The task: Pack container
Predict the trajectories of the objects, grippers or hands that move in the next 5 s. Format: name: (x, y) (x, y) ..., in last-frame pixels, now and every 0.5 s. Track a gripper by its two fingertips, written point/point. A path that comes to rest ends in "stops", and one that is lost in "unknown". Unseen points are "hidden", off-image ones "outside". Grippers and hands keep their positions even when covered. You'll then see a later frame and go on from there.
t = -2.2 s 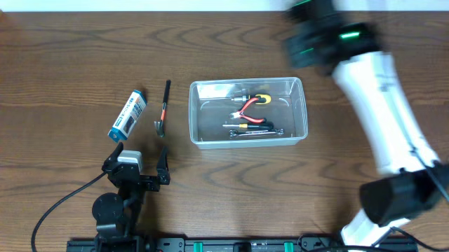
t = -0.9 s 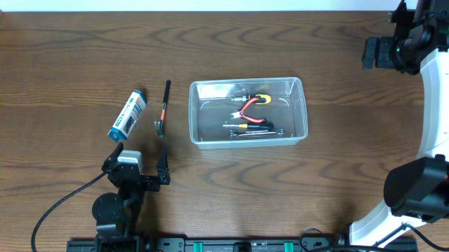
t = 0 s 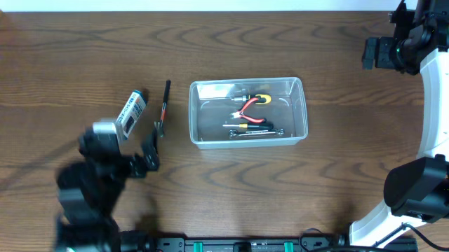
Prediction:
small hammer with red and black handle: (163, 111) (163, 111) (163, 111) (163, 111) (163, 111) (163, 111) (163, 111) (163, 111) (163, 109) (161, 96) (160, 63)
robot's left gripper: (113, 125)/(153, 128) (107, 83)/(146, 83) (123, 89)/(150, 90) (145, 110)/(162, 113) (152, 116)/(167, 119) (155, 118)/(169, 121) (156, 122)/(171, 125) (160, 127)/(171, 129) (165, 128)/(165, 128) (163, 116)/(163, 116) (154, 89)/(154, 89)

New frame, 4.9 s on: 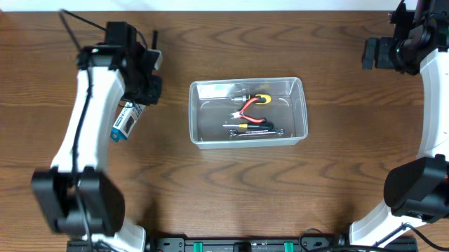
small hammer with red and black handle: (152, 64) (192, 59) (225, 94) (250, 122) stops
robot's left gripper: (154, 92)/(154, 92) (190, 95)/(191, 95) (224, 115)/(225, 116) (230, 116)/(230, 116) (207, 92)/(211, 96) (117, 70)/(145, 78) (88, 81)/(121, 87) (103, 98)/(132, 105) (115, 111)/(141, 116) (120, 113)/(145, 118) (131, 114)/(136, 115)

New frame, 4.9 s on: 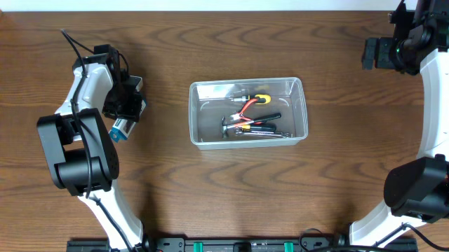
blue and white box: (128, 116) (127, 117) (124, 95) (131, 79) (181, 87) (222, 100) (242, 117) (248, 124) (243, 124) stops
robot's left gripper: (128, 114)/(138, 115) (132, 114)/(134, 114) (123, 91)/(125, 91) (136, 67)/(139, 68) (193, 74)/(195, 76) (234, 94)/(236, 96) (247, 120)/(248, 122) (255, 125)/(257, 129) (245, 114)/(252, 127) (229, 78)/(245, 100) (118, 38)/(161, 40)

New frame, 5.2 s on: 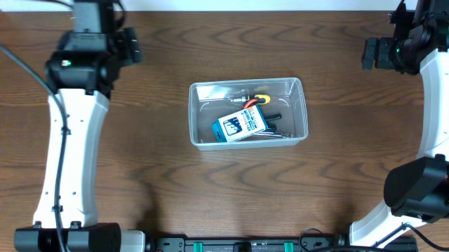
robot's right gripper: (364, 58)/(402, 61) (364, 58)/(402, 61) (354, 54)/(394, 54) (350, 82)/(409, 65) (336, 124)/(386, 111) (315, 137)/(354, 126) (313, 141)/(351, 132) (315, 143)/(352, 137) stops

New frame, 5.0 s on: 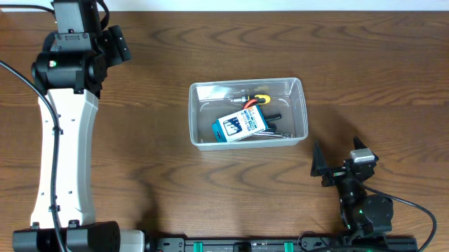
robot's left gripper: (71, 52)/(112, 40) (67, 51)/(109, 38) outside/(27, 102) (14, 193)/(65, 168) (71, 159)/(105, 138) (92, 158)/(121, 139) (99, 161)/(127, 143) (101, 163)/(129, 144) (97, 160)/(133, 147) stops

